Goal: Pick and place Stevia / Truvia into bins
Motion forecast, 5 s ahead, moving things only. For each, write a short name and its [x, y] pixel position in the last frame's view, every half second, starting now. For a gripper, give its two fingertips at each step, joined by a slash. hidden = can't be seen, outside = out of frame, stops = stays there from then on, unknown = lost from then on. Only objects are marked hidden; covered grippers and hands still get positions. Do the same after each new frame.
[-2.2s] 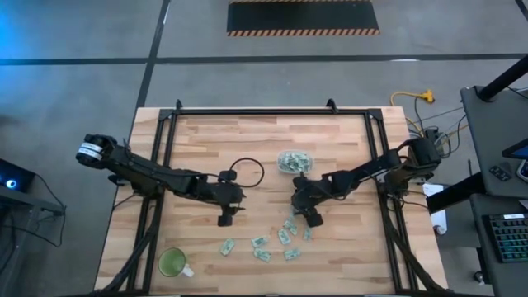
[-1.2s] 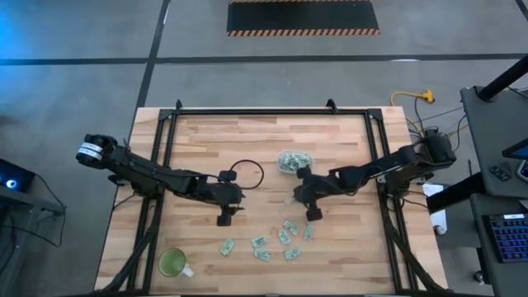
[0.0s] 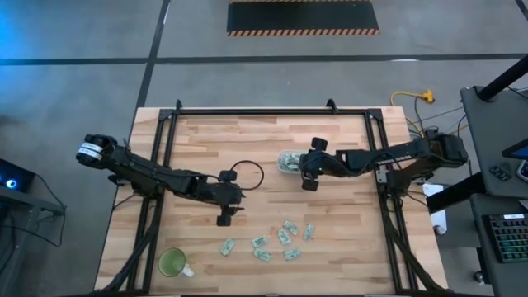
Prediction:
green sweetener packet: [308, 233] [308, 233] [308, 233] [309, 232] [308, 218] [302, 186] [299, 165] [297, 161] stops
robot's left gripper: [245, 197]/[244, 207] [245, 197]/[244, 207] [247, 197]/[246, 207] [247, 197]/[246, 207] [247, 197]/[246, 207] [247, 197]/[247, 207] [247, 197]/[247, 207] [247, 197]/[247, 207] [247, 197]/[247, 207] [242, 213]/[240, 222] [232, 236]/[229, 246]
robot's right gripper: [299, 166]/[300, 159] [306, 211]/[304, 204] [311, 231]/[309, 225] [311, 228]/[309, 224] [310, 222]/[310, 222] [301, 188]/[301, 188] [306, 155]/[306, 155] [304, 154]/[305, 154] [302, 158]/[305, 152] [298, 181]/[299, 173] [301, 196]/[300, 189]

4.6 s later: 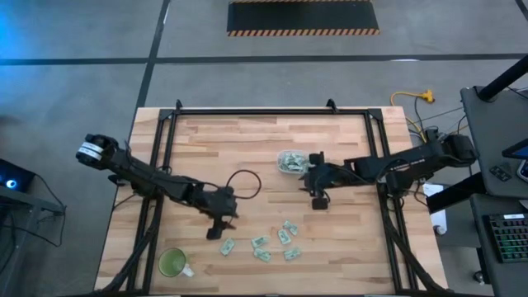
green sweetener packet: [227, 247] [227, 247] [227, 247] [227, 246] [227, 246] [227, 245] [230, 240] [246, 226] [267, 181] [277, 153] [285, 155]
robot's left gripper: [238, 218]/[236, 227] [232, 238]/[230, 248] [233, 240]/[231, 250] [231, 236]/[230, 245] [230, 239]/[230, 240] [229, 239]/[229, 241] [232, 236]/[232, 236] [245, 221]/[245, 221] [264, 176]/[264, 176] [271, 148]/[271, 148] [286, 146]/[286, 146]
robot's right gripper: [299, 187]/[299, 180] [301, 196]/[300, 190] stops

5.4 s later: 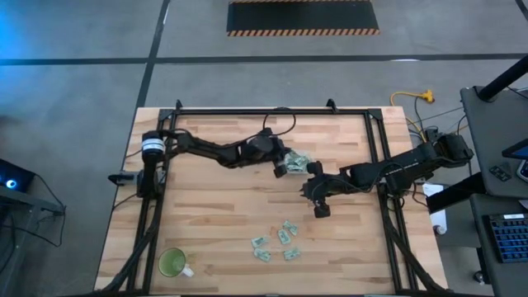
robot's left gripper: [289, 148]/[289, 148] [286, 152]/[286, 152] [283, 153]/[283, 153] [284, 148]/[287, 155] [287, 155]/[288, 161] [287, 156]/[287, 157] [285, 157]/[285, 157] [288, 161]/[288, 161] [291, 158]/[291, 158] [285, 158]/[286, 162] [263, 194]/[262, 200]
robot's right gripper: [302, 194]/[301, 191] [302, 194]/[301, 191] [301, 194]/[301, 191] [301, 194]/[301, 191] [301, 194]/[300, 191] [300, 194]/[300, 191] [300, 194]/[299, 191] [299, 194]/[298, 191] [300, 194]/[300, 192] [301, 194]/[300, 192] [304, 215]/[303, 213]

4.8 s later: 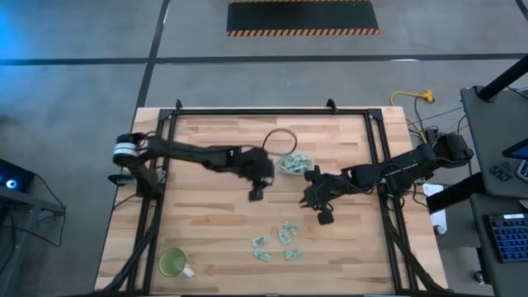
green sweetener packet: [290, 227] [290, 227] [290, 227] [290, 227] [290, 227] [290, 225] [290, 223] [297, 185] [298, 167] stops
robot's left gripper: [273, 176]/[273, 182] [249, 215]/[247, 221] stops
robot's right gripper: [301, 206]/[300, 203] [302, 224]/[301, 221] [294, 227]/[293, 224] [294, 230]/[293, 223] [294, 233]/[292, 222] [294, 227]/[294, 223] [293, 225]/[293, 225] [299, 190]/[299, 190] [305, 162]/[305, 162] stops

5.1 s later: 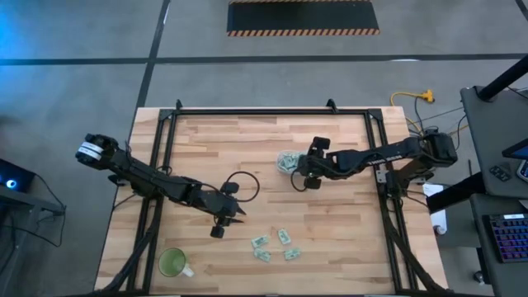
robot's left gripper: [245, 215]/[244, 221] [245, 214]/[244, 221] [247, 215]/[245, 221] [250, 216]/[249, 222] [255, 215]/[254, 222] [256, 216]/[254, 222] [254, 226]/[252, 232] [254, 226]/[252, 232] [257, 238]/[254, 244] [260, 242]/[257, 248] [261, 238]/[258, 243]
robot's right gripper: [306, 162]/[307, 156] [303, 189]/[303, 183] [309, 212]/[309, 208] [309, 214]/[309, 211] stops

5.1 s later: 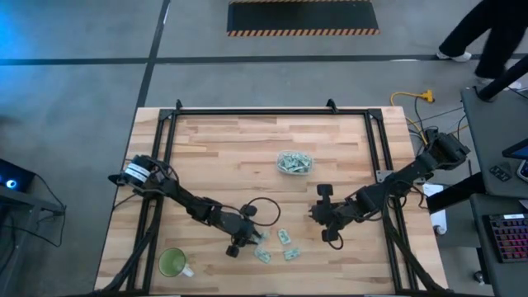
green sweetener packet: [262, 238] [263, 236] [272, 209] [284, 175] [290, 160] stops
green sweetener packet: [284, 237] [284, 237] [284, 237] [284, 237] [284, 237] [284, 237] [284, 237] [284, 236] [286, 235] [290, 210] [296, 175]
robot's left gripper: [260, 237]/[258, 243] [260, 235]/[259, 239] [265, 222]/[265, 223] [283, 168]/[284, 168] [288, 160]/[288, 163] [278, 169]/[278, 180] [254, 186]/[255, 197] [250, 186]/[251, 196] stops
robot's right gripper: [310, 215]/[310, 212] [310, 215]/[310, 212] [310, 215]/[310, 212] [310, 214]/[310, 212] [310, 214]/[310, 212] [297, 231]/[296, 229] [287, 244]/[285, 241] [287, 244]/[284, 237] [288, 238]/[287, 235] [291, 218]/[291, 218] [298, 174]/[298, 174]

